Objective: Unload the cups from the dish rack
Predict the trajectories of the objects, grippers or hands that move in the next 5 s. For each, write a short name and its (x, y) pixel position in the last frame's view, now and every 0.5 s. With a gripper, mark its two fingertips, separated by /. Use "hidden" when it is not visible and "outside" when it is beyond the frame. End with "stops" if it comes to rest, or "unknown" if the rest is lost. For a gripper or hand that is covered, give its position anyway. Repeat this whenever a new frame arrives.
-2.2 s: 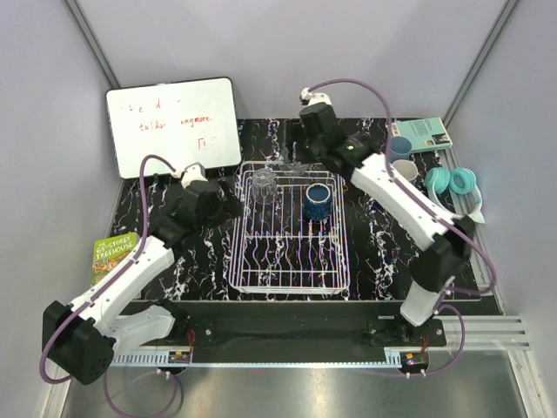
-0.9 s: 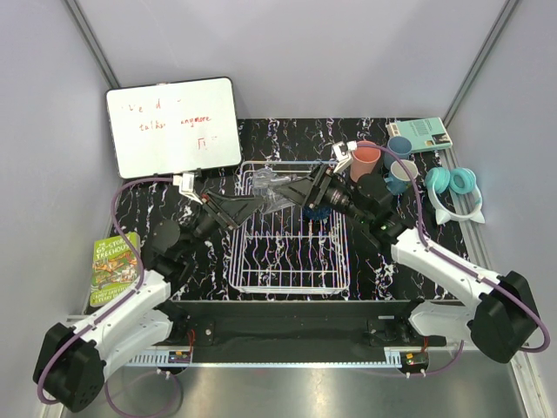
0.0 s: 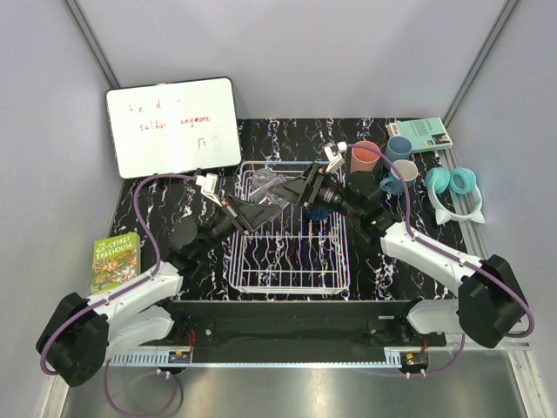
clear glass tumbler: (272, 193) (275, 190) (242, 198) hidden (201, 178) (206, 191) (208, 196) (208, 196) (208, 196) hidden hidden
robot's left gripper: (280, 207)/(280, 207) (282, 203)/(283, 204) (244, 208)/(247, 208) (212, 185)/(215, 185) (208, 171)/(211, 170) (216, 195)/(218, 195) (218, 200)/(223, 200) (209, 180)/(232, 176) (211, 176)/(240, 170) (205, 201)/(233, 194) (205, 205)/(232, 199)
robot's right gripper: (270, 190)/(279, 193) (278, 187)/(289, 189) (288, 195)/(308, 195) (302, 192)/(328, 194) (304, 194)/(330, 196) (303, 196)/(330, 199) (302, 197)/(329, 199) (300, 199)/(328, 200) (278, 177)/(306, 175) (260, 184)/(286, 177) (251, 182)/(276, 174)

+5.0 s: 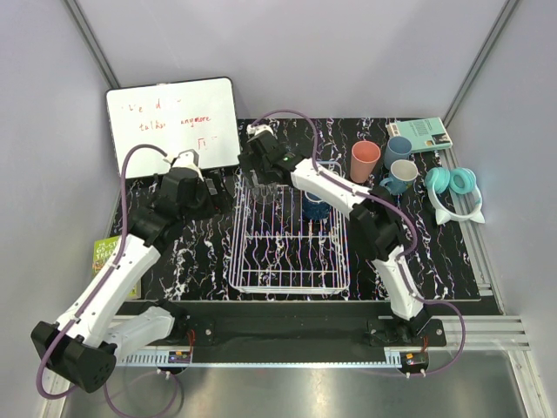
clear glass tumbler: (264, 185) (265, 186) (272, 184) (278, 172) (292, 184) (289, 190) (288, 195) (285, 204) (287, 208) (270, 203) (220, 193)
robot's left gripper: (205, 205)/(232, 199) (206, 209)/(233, 202) (206, 211)/(234, 204) (224, 210)/(247, 202) (242, 204)/(252, 202) (253, 190)/(259, 189) (274, 189)/(279, 189) (279, 190)/(282, 190) (289, 197)/(289, 197) (272, 191)/(273, 191) (227, 177)/(229, 176)
robot's right gripper: (251, 182)/(277, 174) (259, 192)/(276, 185) (266, 193)/(285, 186) (274, 172)/(297, 168) (287, 184)/(298, 187) (286, 190)/(290, 192) (281, 196)/(286, 199) (278, 206)/(283, 206) (283, 213)/(289, 212) (288, 215)/(301, 213) (304, 206)/(327, 207)

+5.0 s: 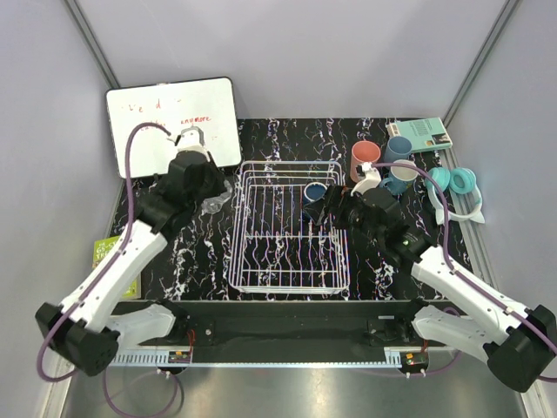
dark blue mug: (317, 201) (317, 201) (317, 201) (317, 201) (317, 201) (317, 201) (317, 201) (314, 200) (313, 198) (312, 196) (305, 194)
robot's left gripper: (220, 176)/(223, 176) (210, 180)/(213, 179) (210, 175)/(212, 175) (213, 177)/(215, 177) (193, 172)/(223, 164) (210, 170)/(242, 164) (214, 197)/(246, 192) (215, 200)/(246, 196) (215, 201)/(247, 196) (228, 207)/(257, 201) (247, 205)/(267, 201)
robot's right gripper: (306, 207)/(329, 208) (307, 210)/(332, 211) (307, 210)/(332, 210) (307, 210)/(332, 211) (310, 209)/(336, 210) (308, 203)/(337, 202) (303, 195)/(331, 192) (301, 199)/(329, 196) (303, 198)/(328, 195) (303, 193)/(330, 192) (301, 196)/(320, 201)

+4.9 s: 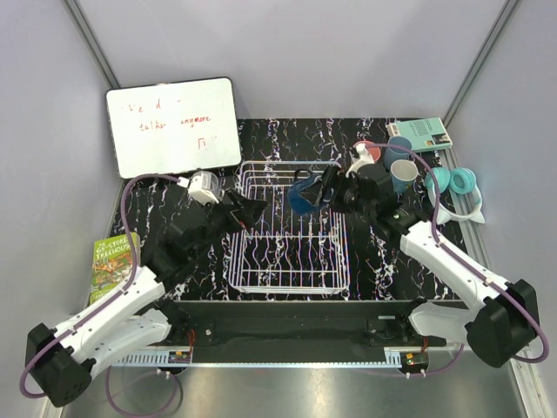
dark blue mug: (305, 194) (300, 190) (297, 186) (295, 188) (295, 190) (300, 190) (273, 197) hidden hidden hidden hidden
robot's left gripper: (245, 206)/(266, 202) (266, 204)/(275, 204) (277, 199)/(284, 200) (292, 198)/(299, 202) (305, 205)/(306, 205) (307, 204)/(308, 205) (287, 209)/(289, 210) (269, 205)/(271, 205) (235, 193)/(237, 194) (206, 214)/(208, 214) (195, 213)/(197, 213)
robot's right gripper: (302, 193)/(323, 197) (299, 187)/(305, 195) (299, 184)/(301, 191) (298, 187)/(299, 194) (298, 190)/(298, 198) (303, 190)/(303, 198) (300, 198)/(309, 202) (305, 197)/(317, 202) (314, 203)/(332, 208) (319, 206)/(339, 212) (319, 207)/(339, 212)

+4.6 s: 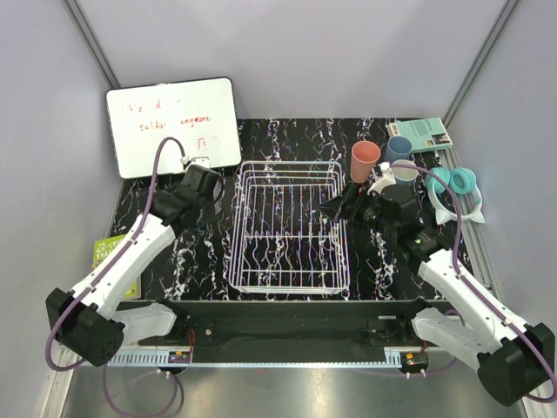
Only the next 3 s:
dark blue mug: hidden (177, 219) (171, 216) (168, 216) stops
robot's left gripper: (205, 215)/(208, 215) (190, 213)/(193, 212) (178, 211)/(180, 210) (181, 211)/(183, 210) (180, 210)/(182, 209) (165, 202)/(178, 195) (189, 181)/(220, 172)

